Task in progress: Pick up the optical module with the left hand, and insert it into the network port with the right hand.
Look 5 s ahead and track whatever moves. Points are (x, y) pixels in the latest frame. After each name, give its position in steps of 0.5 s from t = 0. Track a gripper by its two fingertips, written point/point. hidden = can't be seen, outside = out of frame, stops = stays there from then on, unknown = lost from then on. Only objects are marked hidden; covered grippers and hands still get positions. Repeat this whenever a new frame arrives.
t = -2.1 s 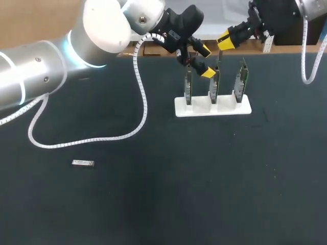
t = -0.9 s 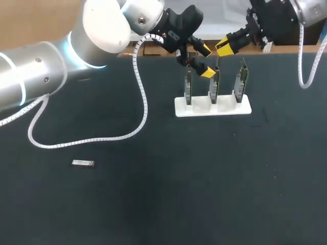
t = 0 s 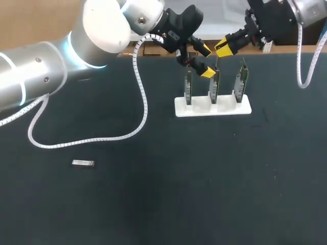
small silver optical module: (217, 59) (217, 60) (217, 61) (217, 62) (217, 62) (217, 62) (217, 62) (217, 63) (218, 68) (218, 70) (218, 71)
robot's right gripper: (218, 53)/(217, 50) (217, 54)/(216, 51) (217, 56)/(216, 53) (218, 58)/(216, 48) (225, 57)/(220, 41) (223, 48)/(222, 40) (217, 46)/(216, 46) (216, 50)/(216, 50) (216, 57)/(216, 57) (216, 60)/(216, 60) (216, 62)/(216, 62)

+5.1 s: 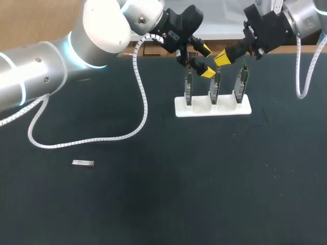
robot's left gripper: (209, 55)/(212, 74) (209, 55)/(212, 74) (209, 55)/(212, 74) (209, 55)/(212, 74) (209, 55)/(212, 74) (209, 55)/(212, 74) (209, 55)/(212, 74) (212, 34)/(213, 56) (177, 23)/(173, 51) (99, 57)/(93, 86) (74, 108)/(63, 135)
robot's right gripper: (216, 62)/(216, 62) (216, 63)/(216, 63) (215, 61)/(215, 61) (236, 50)/(236, 49) (253, 54)/(253, 54) (259, 55)/(259, 55) (260, 57)/(257, 51) (263, 62)/(255, 47) stops

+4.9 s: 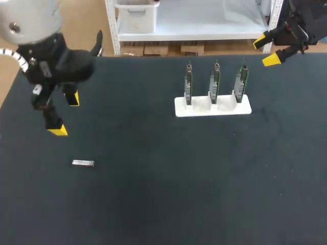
robot's left gripper: (75, 105)/(64, 132) (70, 112)/(59, 140) (70, 111)/(59, 140) (63, 140)/(56, 172) (75, 147)/(68, 177) (81, 151)/(74, 179) (79, 153)/(74, 180) (78, 153)/(73, 180) (78, 155)/(74, 182) (77, 159)/(74, 178) (76, 168)/(75, 172)

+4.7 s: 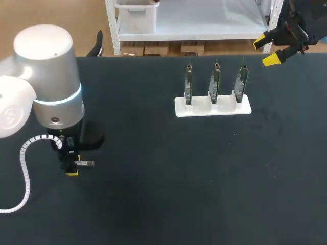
small silver optical module: (83, 164) (87, 166) (92, 140) (90, 141) (128, 97) (145, 79) (151, 73) (173, 50) (195, 38) (204, 36) (203, 36)
robot's left gripper: (76, 163)/(74, 174) (80, 167)/(79, 171) (86, 143)/(85, 146) (84, 145)/(83, 148) (126, 97)/(126, 101) (145, 84)/(145, 88) (146, 82)/(146, 86) (171, 57)/(171, 61) (197, 43)/(196, 47) (204, 42)/(204, 46) (204, 42)/(203, 46)

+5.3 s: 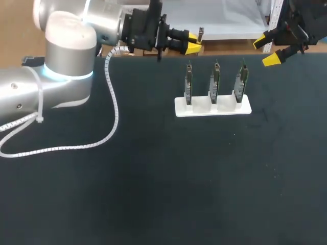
small silver optical module: (200, 36) (200, 41) (219, 42) (229, 41) (237, 43) (241, 43) (244, 42) (247, 41) (249, 43) stops
robot's left gripper: (200, 42)/(200, 46) (200, 48)/(201, 51) (219, 48)/(220, 52) (232, 49)/(233, 52) (236, 52)/(237, 55) (243, 51)/(243, 54) (242, 49)/(242, 52) (247, 49)/(248, 52) (249, 52)/(250, 54) stops

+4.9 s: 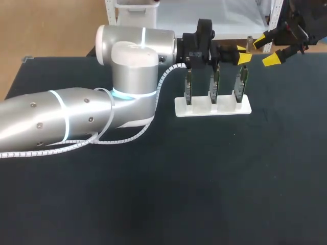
robot's left gripper: (249, 54)/(249, 57) (249, 52)/(250, 55) (249, 52)/(250, 55) (249, 52)/(250, 55) (249, 52)/(250, 55) (249, 52)/(250, 55) (249, 52)/(250, 55) (249, 52)/(250, 55) (249, 52)/(250, 55) (248, 50)/(251, 58) (244, 43)/(250, 62)
robot's right gripper: (263, 62)/(255, 47) (263, 62)/(255, 47) (263, 62)/(255, 47) (264, 62)/(255, 46) (265, 48)/(257, 30) (259, 47)/(251, 29) (251, 48)/(244, 30) (249, 48)/(243, 29) (247, 41)/(245, 35) (246, 40)/(245, 37) (247, 38)/(247, 35)

